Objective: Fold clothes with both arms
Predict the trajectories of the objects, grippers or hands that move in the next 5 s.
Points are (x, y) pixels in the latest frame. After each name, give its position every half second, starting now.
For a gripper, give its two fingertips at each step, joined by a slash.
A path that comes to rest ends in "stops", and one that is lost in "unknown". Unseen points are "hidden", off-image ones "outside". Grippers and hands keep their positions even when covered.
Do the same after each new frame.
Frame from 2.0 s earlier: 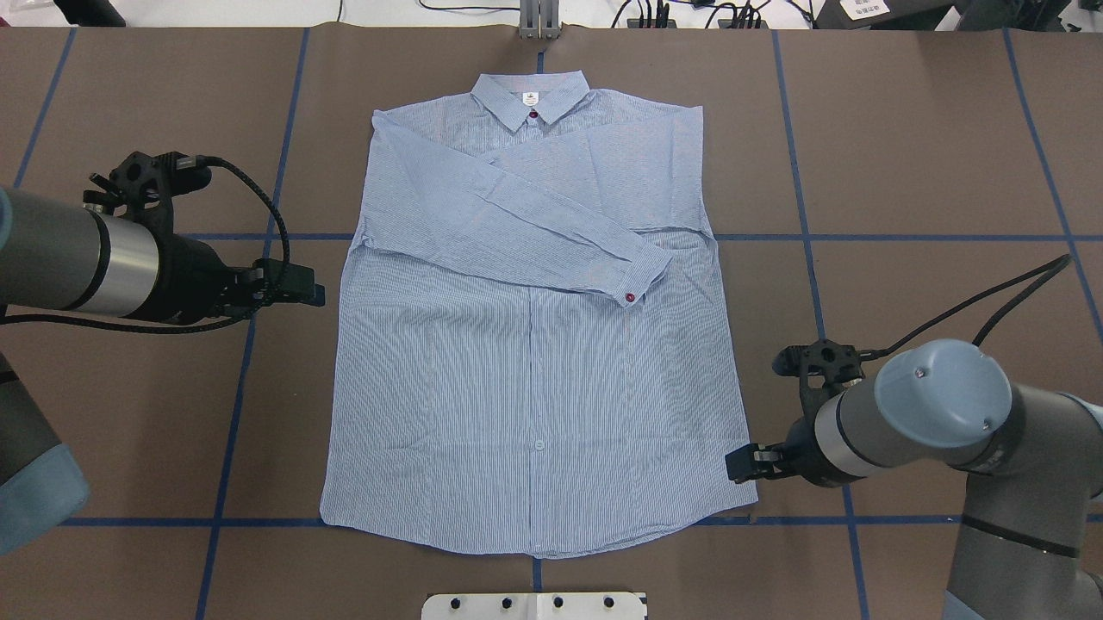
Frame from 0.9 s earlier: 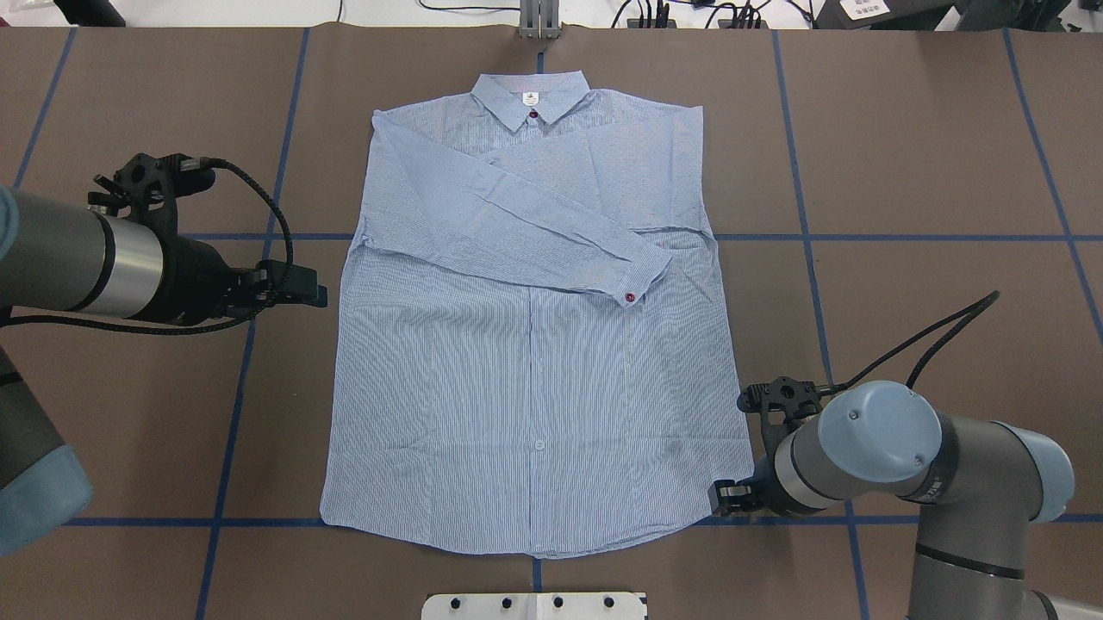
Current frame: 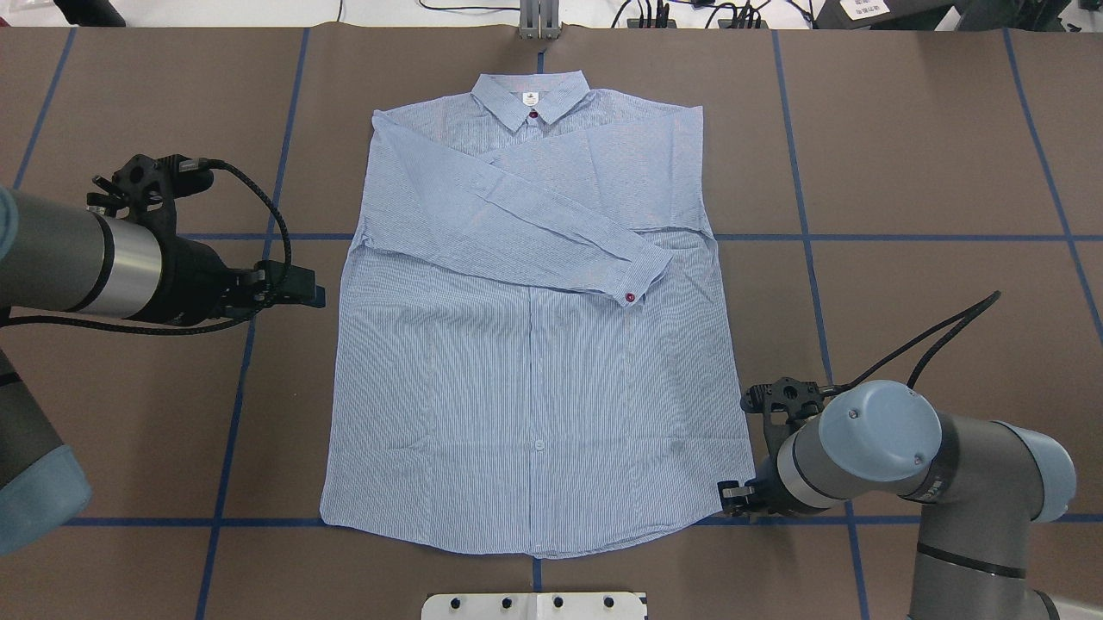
robot's left gripper: (255, 309)/(321, 298) (254, 309)/(320, 298) (253, 309)/(319, 298) (251, 309)/(318, 297) (251, 309)/(317, 298) (253, 319)/(319, 307) (277, 379)/(342, 359) (287, 376)/(352, 355) stops
robot's right gripper: (733, 508)/(769, 505) (738, 508)/(765, 505) (742, 509)/(770, 506) (747, 510)/(765, 508) (751, 511)/(753, 511) (746, 507)/(746, 507) (751, 490)/(751, 490) (758, 473)/(758, 473) (730, 481)/(763, 480) stops

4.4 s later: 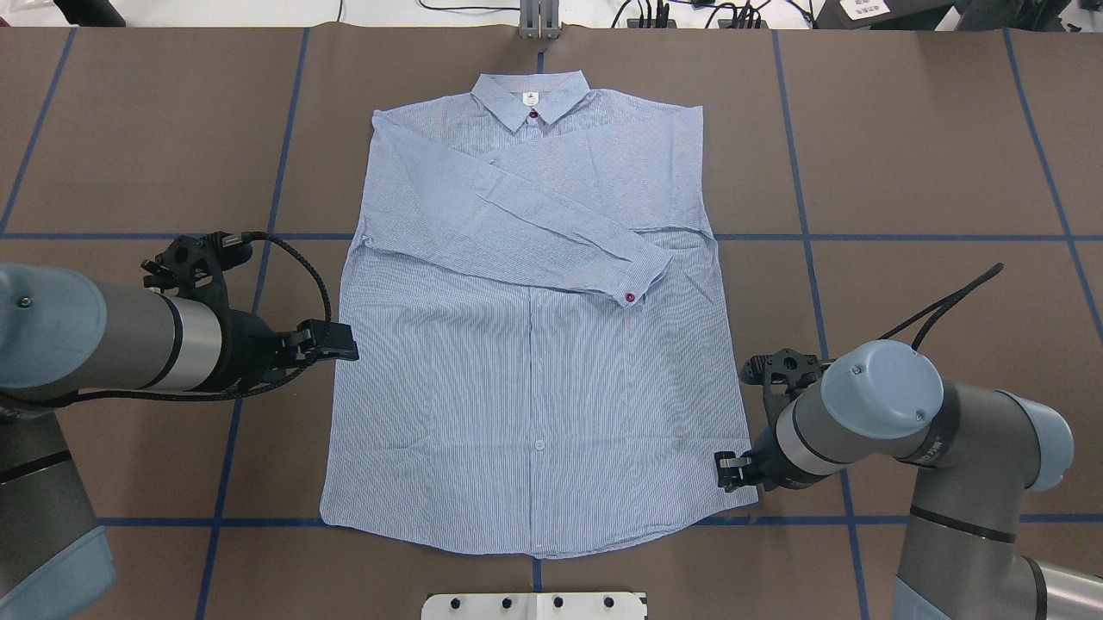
robot's left gripper: (288, 371)/(354, 351) (289, 371)/(355, 351) (289, 371)/(355, 351) (289, 370)/(355, 350) (289, 370)/(354, 349) (287, 369)/(353, 348) (286, 372)/(352, 351) (301, 444)/(366, 419) (306, 532)/(367, 504) (301, 537)/(359, 512) (291, 535)/(345, 514)
robot's right gripper: (727, 484)/(764, 483) (731, 488)/(765, 486) (734, 491)/(765, 490) (735, 492)/(765, 491) (737, 496)/(761, 495) (748, 498)/(749, 498) (745, 494)/(746, 494) (741, 484)/(743, 484) stops

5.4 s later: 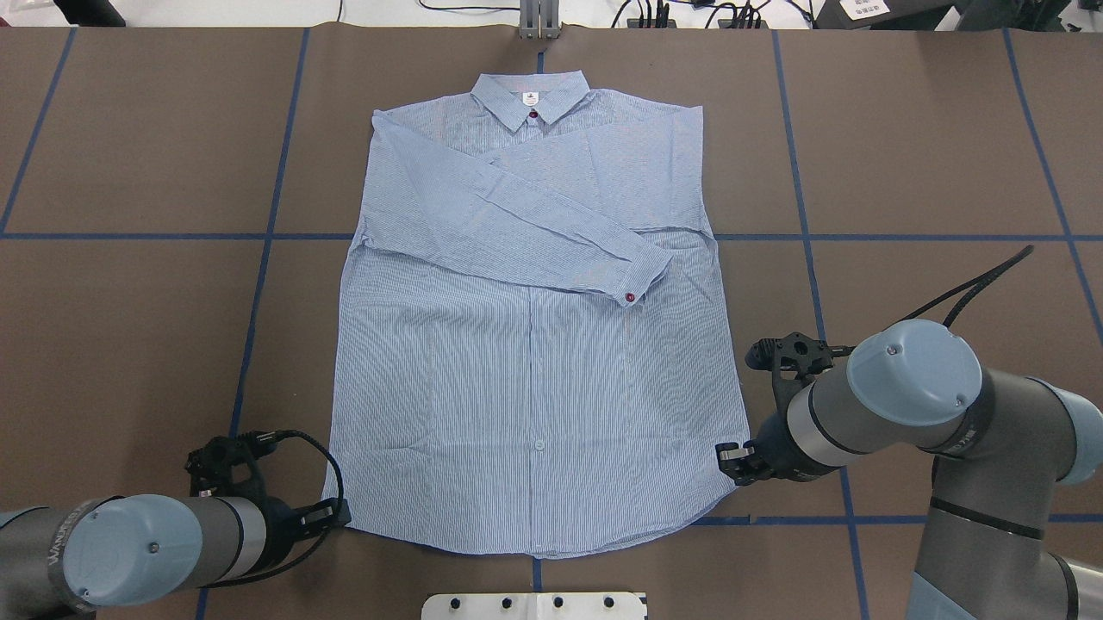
light blue striped shirt: (536, 324) (536, 324) (536, 324) (536, 324) (536, 324) (536, 324) (536, 324) (536, 333) (536, 345) (536, 357) (536, 365)
robot's left gripper: (294, 533)/(342, 516) (318, 530)/(364, 515) (323, 523)/(367, 508) (317, 512)/(360, 498) (316, 506)/(353, 494) (318, 508)/(352, 497) (329, 507)/(344, 502) (331, 503)/(333, 503) (329, 507)/(331, 506) (334, 540)/(336, 539) (334, 558)/(336, 557)
robot's right gripper: (738, 477)/(739, 477) (740, 477)/(741, 477) (740, 477)/(741, 477) (739, 477)/(740, 477) (739, 477)/(740, 477) (739, 477)/(740, 477) (739, 477)/(741, 477) (739, 477)/(740, 477) (742, 486)/(743, 486) (757, 529)/(758, 529) (763, 531)/(764, 531)

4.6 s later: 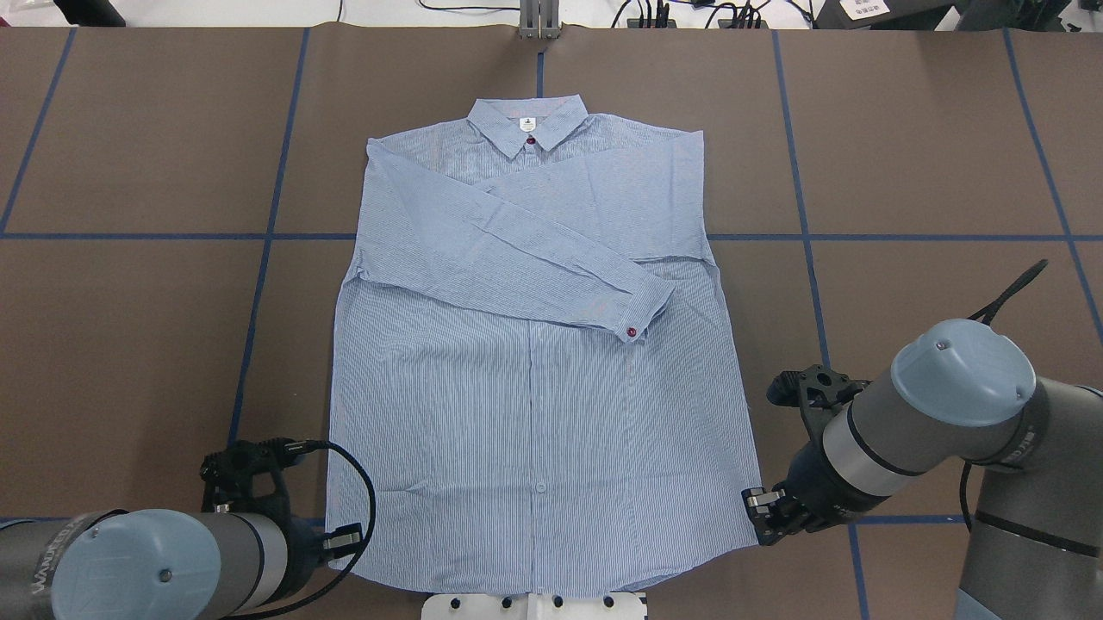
light blue striped shirt: (536, 358) (536, 366) (536, 338) (535, 304) (534, 270) (535, 261) (535, 252) (535, 244) (532, 239) (528, 234) (524, 229)
robot's left gripper: (334, 544)/(336, 544) (334, 558)/(336, 557) (336, 473)/(338, 473) (299, 379)/(301, 378) (295, 345)/(297, 345) (331, 298)/(333, 298) (314, 238)/(316, 237) (327, 181)/(328, 181) (310, 147)/(312, 147) (322, 142)/(324, 141) (321, 146)/(323, 145)
robot's right gripper: (760, 534)/(761, 534) (762, 523)/(763, 523) (757, 436)/(758, 436) (762, 369)/(763, 369) (766, 315)/(767, 315) (738, 272)/(739, 272) (749, 222)/(750, 223) (744, 171)/(745, 172) (730, 138)/(731, 138) (722, 129)/(723, 130) (711, 125)/(712, 125)

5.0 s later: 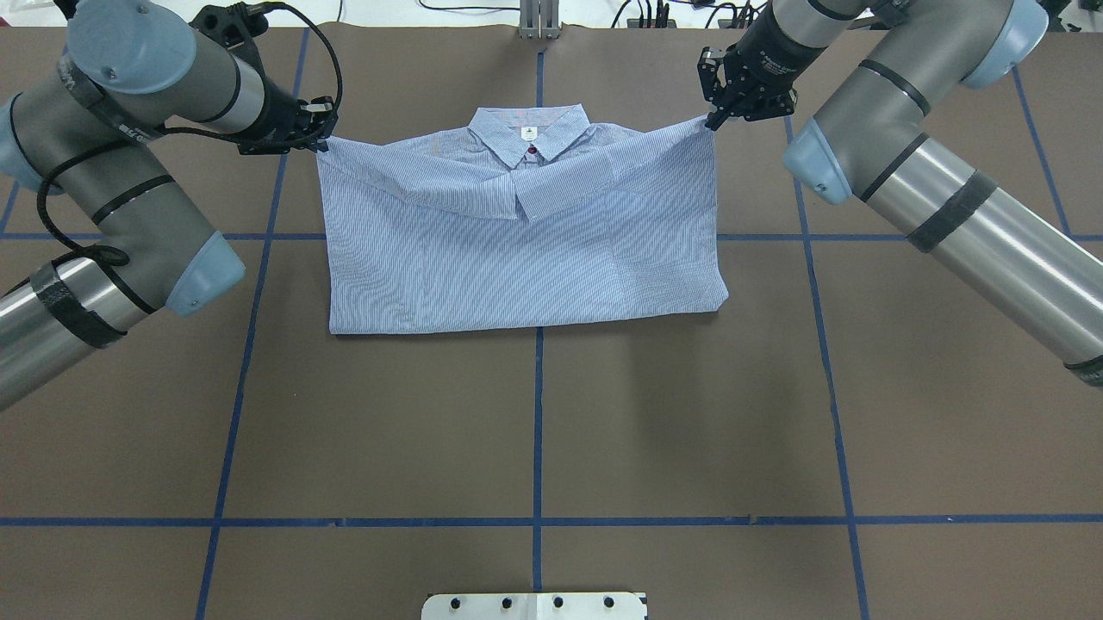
robot's left gripper: (321, 146)/(323, 145) (330, 144)/(332, 143) (332, 147)/(334, 147) (339, 146)/(340, 146) (341, 150)/(343, 150) (348, 149)/(351, 148) (326, 152)/(368, 138) (317, 144)/(376, 124) stops
robot's right gripper: (711, 124)/(712, 125) (713, 128)/(714, 129) (711, 136)/(713, 137) (717, 145)/(718, 145) (721, 148)/(722, 149) (718, 145)/(720, 146) (699, 137)/(736, 153) (691, 174)/(747, 197) (696, 254)/(753, 271) (694, 295)/(750, 309) (698, 309)/(732, 318)

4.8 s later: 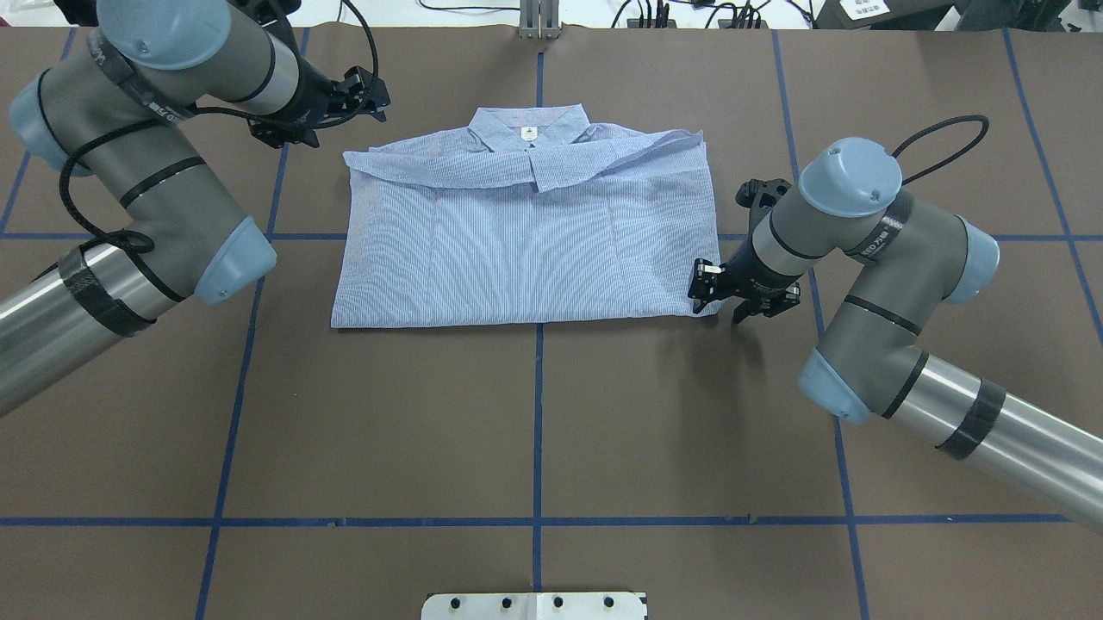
light blue striped shirt: (531, 226) (534, 228) (538, 231) (613, 307) (642, 389) (659, 428) (669, 442) stops
robot's left gripper: (318, 139)/(379, 116) (317, 140)/(378, 117) (317, 139)/(378, 116) (319, 144)/(380, 120) (326, 168)/(387, 143) (331, 176)/(392, 153) (336, 183)/(396, 159) (362, 256)/(422, 233) (415, 355)/(474, 328) (432, 403)/(485, 378) (428, 411)/(479, 388)
robot's right gripper: (693, 305)/(741, 317) (713, 312)/(714, 312) (725, 319)/(726, 319) (785, 427)/(786, 427) (780, 577)/(781, 577) outside outside (763, 571)/(826, 595) (741, 382)/(808, 413) (745, 312)/(809, 337) (743, 307)/(807, 332)

